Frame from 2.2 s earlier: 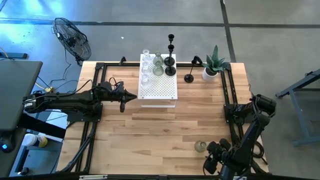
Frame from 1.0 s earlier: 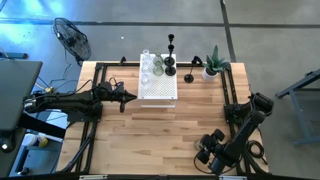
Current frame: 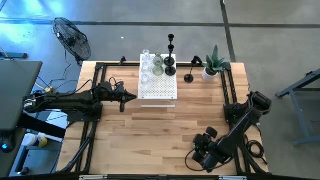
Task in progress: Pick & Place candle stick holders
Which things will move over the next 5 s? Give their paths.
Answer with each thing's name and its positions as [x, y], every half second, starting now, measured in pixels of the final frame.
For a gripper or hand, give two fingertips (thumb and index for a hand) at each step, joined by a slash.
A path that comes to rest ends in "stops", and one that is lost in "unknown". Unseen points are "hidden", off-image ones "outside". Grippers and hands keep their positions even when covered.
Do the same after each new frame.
green glass candle holder: [199, 144] hidden [158, 100] [158, 91] [158, 81] stops
robot's right gripper: [195, 144]/[198, 139] [177, 136]/[179, 130] [159, 101]/[161, 95] [156, 81]/[159, 75] [157, 80]/[159, 74] [156, 81]/[158, 74] [154, 78]/[157, 71] [164, 84]/[165, 81] [163, 83]/[163, 82] [181, 86]/[181, 86] [190, 88]/[190, 88]

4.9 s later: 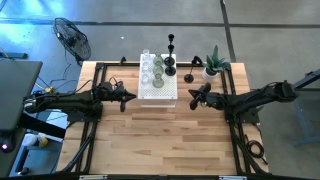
black metal candlestick: [190, 73] [190, 73] [190, 73] [190, 73] [189, 75] [189, 85] [175, 80] [172, 76] stops
robot's right gripper: [188, 90]/[188, 90] [191, 80]/[193, 79] [190, 70]/[195, 68] [186, 66]/[189, 66] [187, 66]/[187, 66] [187, 76]/[187, 76] [172, 73]/[172, 72] [167, 67]/[167, 67] [167, 66]/[167, 66] stops

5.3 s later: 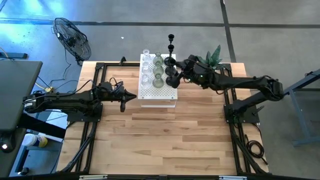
robot's left gripper: [136, 96]/[136, 97] [136, 96]/[136, 97] [136, 95]/[137, 96] [136, 95]/[137, 95] [136, 95]/[137, 96] [137, 94]/[137, 94] [132, 93]/[133, 94] [127, 90]/[127, 90] stops
robot's right gripper: [167, 67]/[171, 62] [175, 84]/[177, 80] [180, 80]/[180, 79] [177, 80]/[177, 80] [180, 83]/[180, 83] [192, 100]/[192, 100] [202, 102]/[202, 102] [202, 95]/[202, 95] [205, 85]/[205, 85] stops

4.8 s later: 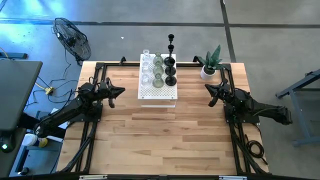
human hand: outside [13, 163]/[4, 146] [14, 161]/[3, 142] [13, 156]/[7, 140] [12, 155]/[8, 140] [11, 154]/[8, 139] [12, 156]/[8, 139] [13, 159]/[8, 139] [12, 156]/[9, 139] stops

